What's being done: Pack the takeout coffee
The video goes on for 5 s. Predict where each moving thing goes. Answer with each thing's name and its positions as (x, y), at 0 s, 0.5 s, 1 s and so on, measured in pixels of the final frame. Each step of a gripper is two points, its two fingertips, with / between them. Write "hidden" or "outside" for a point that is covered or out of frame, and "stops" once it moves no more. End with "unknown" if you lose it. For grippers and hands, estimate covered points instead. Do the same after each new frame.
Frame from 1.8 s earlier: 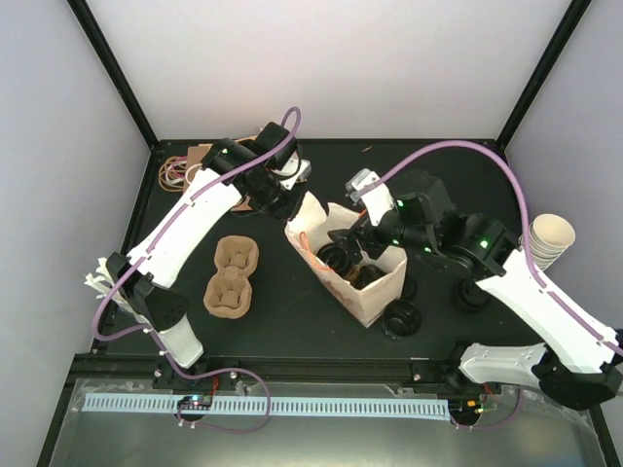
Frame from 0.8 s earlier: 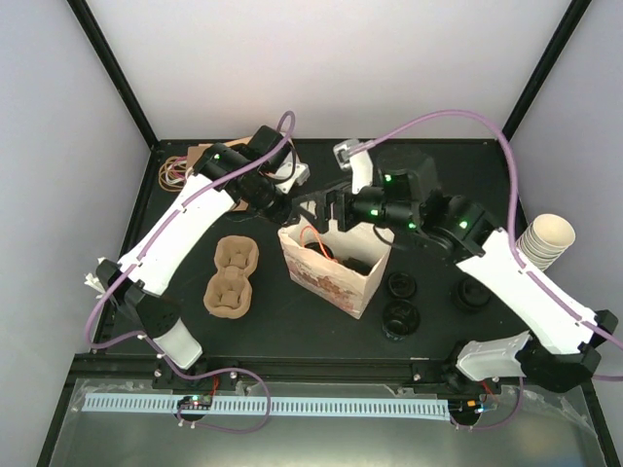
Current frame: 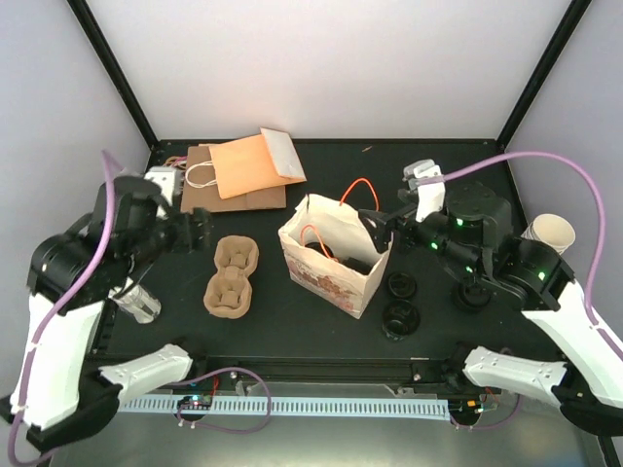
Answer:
clear jar of wrapped straws: (124, 293) (124, 293) (124, 293) (124, 293) (124, 293) (124, 293) (124, 293) (124, 293) (124, 293) (126, 296) (135, 281)
long white wrapped straw: (117, 287) hidden hidden hidden hidden hidden hidden hidden hidden hidden (128, 274)
shorter white wrapped straw: (117, 292) hidden hidden hidden hidden hidden hidden hidden hidden hidden (128, 278)
left gripper: (212, 220)/(211, 239) (179, 255)/(164, 271) (166, 275)/(145, 288) (163, 283)/(140, 295) (160, 277)/(135, 291) (152, 273)/(130, 286) (140, 275)/(125, 284) (134, 277)/(127, 282) (134, 277)/(128, 282) (136, 274)/(131, 279) (129, 267)/(125, 272)
right gripper: (359, 212)/(380, 250) (368, 227)/(388, 264) (372, 237)/(393, 272) (371, 243)/(393, 277) (365, 247)/(389, 280) (364, 247)/(388, 280) (364, 248)/(388, 280) (363, 251)/(387, 281) stops

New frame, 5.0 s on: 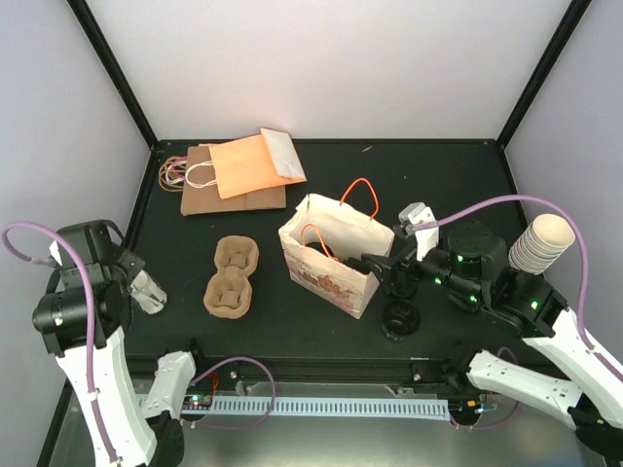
clear jar of wrapped straws: (135, 281) (149, 265) (170, 257) (190, 250) stops
long white wrapped straw: (128, 274) (137, 234) (179, 199) (221, 163) (247, 130) (307, 138) (321, 160) (321, 185) (321, 210) (331, 227) hidden
shorter white wrapped straw: (128, 278) (136, 246) (172, 220) (208, 193) (222, 162) (274, 159) (291, 174) (292, 197) (293, 221) (304, 234) hidden
left gripper: (128, 267)/(125, 271) (126, 245)/(124, 250) (152, 218)/(152, 222) (179, 190)/(180, 195) (192, 154)/(194, 159) (243, 145)/(244, 151) (257, 161)/(257, 167) (265, 180)/(265, 185) (272, 199)/(272, 204) (289, 209)/(288, 213) (307, 204)/(302, 211)
right gripper: (361, 255)/(386, 284) (361, 253)/(387, 283) (367, 244)/(392, 276) (373, 235)/(398, 270) (380, 215)/(407, 250) (402, 207)/(423, 246) (405, 206)/(425, 246) stops

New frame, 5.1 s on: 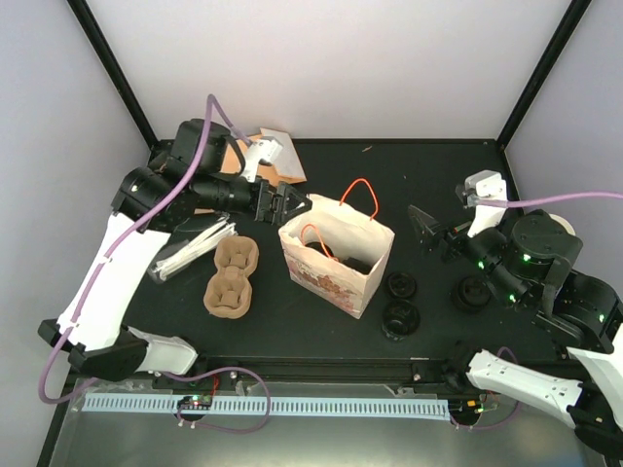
left gripper: (311, 201)/(306, 210) (233, 212)/(232, 228) (214, 222)/(212, 239) (215, 227)/(202, 244) (220, 227)/(201, 245) (221, 227)/(200, 244) (217, 229)/(200, 248) (213, 232)/(201, 251) (211, 233)/(204, 251) stops
right gripper: (410, 206)/(427, 246) (402, 212)/(420, 252) (395, 222)/(415, 258) (392, 229)/(412, 263) (390, 230)/(410, 265) stops

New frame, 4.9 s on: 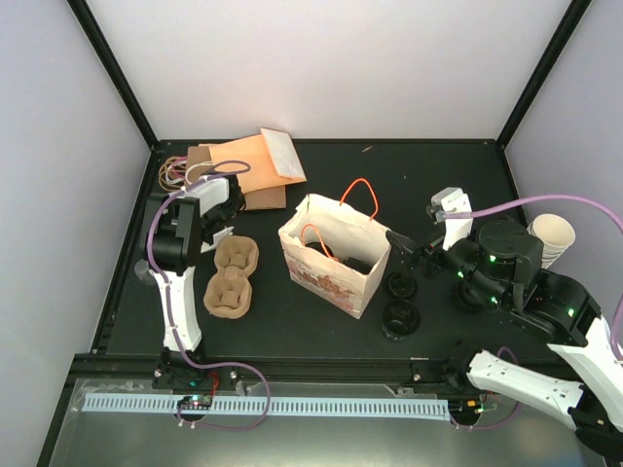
printed paper bag with orange handles: (336, 256) (336, 256) (336, 256) (336, 256) (336, 256) (336, 256) (336, 256) (336, 256) (336, 256) (355, 234) (365, 213)
clear jar of wrapped straws: (184, 250) (189, 248) (198, 242) (206, 237) (214, 230) stops
pair of black-lidded coffee cups: (337, 264) (337, 264) (337, 264) (337, 264) (337, 264) (337, 264) (337, 264) (337, 264) (337, 264) (357, 245) hidden
left gripper: (208, 232)/(206, 249) (213, 228)/(214, 245) (223, 222)/(226, 238) (230, 217)/(234, 232) (230, 212)/(234, 226) (229, 211)/(233, 225) stops
right gripper: (386, 232)/(408, 267) (385, 232)/(407, 267) (385, 232)/(406, 267) (386, 232)/(408, 267) (386, 231)/(407, 266) (383, 230)/(405, 265) (380, 229)/(403, 264) (357, 218)/(383, 251) (364, 202)/(377, 223) (381, 155)/(387, 174) (379, 137)/(385, 159)

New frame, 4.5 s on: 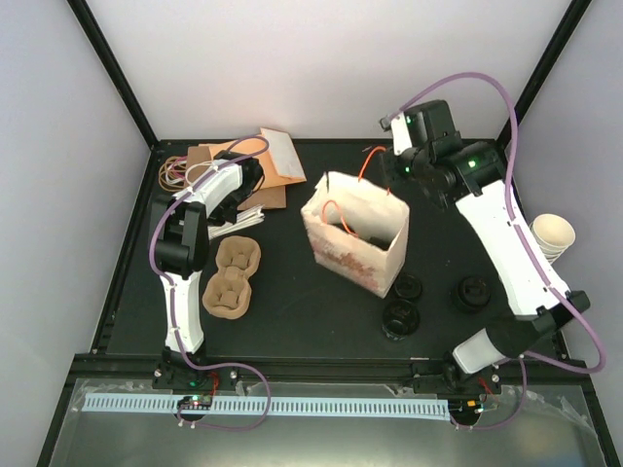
printed paper bag with orange handles: (356, 233) (365, 212) (374, 191) (378, 183) stops
right gripper: (383, 152)/(387, 171) (379, 136)/(385, 158) (374, 121)/(383, 145) (345, 147)/(358, 169) (300, 195)/(319, 213) (273, 222)/(294, 238) (269, 245)/(290, 262) (261, 266)/(277, 285) (254, 272)/(261, 294) (241, 274)/(246, 297) (242, 279)/(244, 299)

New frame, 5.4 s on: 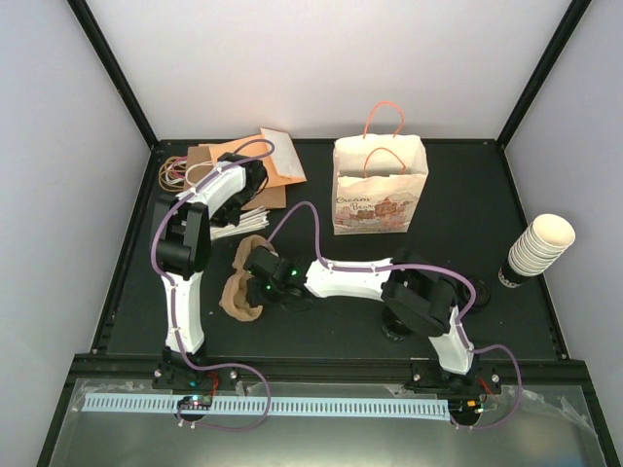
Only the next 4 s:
brown pulp cup carrier: (247, 278) (240, 277) (232, 276) (228, 275) (243, 277) (276, 276) stops
right gripper: (249, 284)/(251, 299) (242, 283)/(244, 298) (234, 283)/(236, 296) (230, 283)/(232, 296) (251, 283)/(253, 296) (290, 280)/(293, 295) (302, 275)/(308, 296) (301, 254)/(311, 274) (296, 235)/(310, 249)

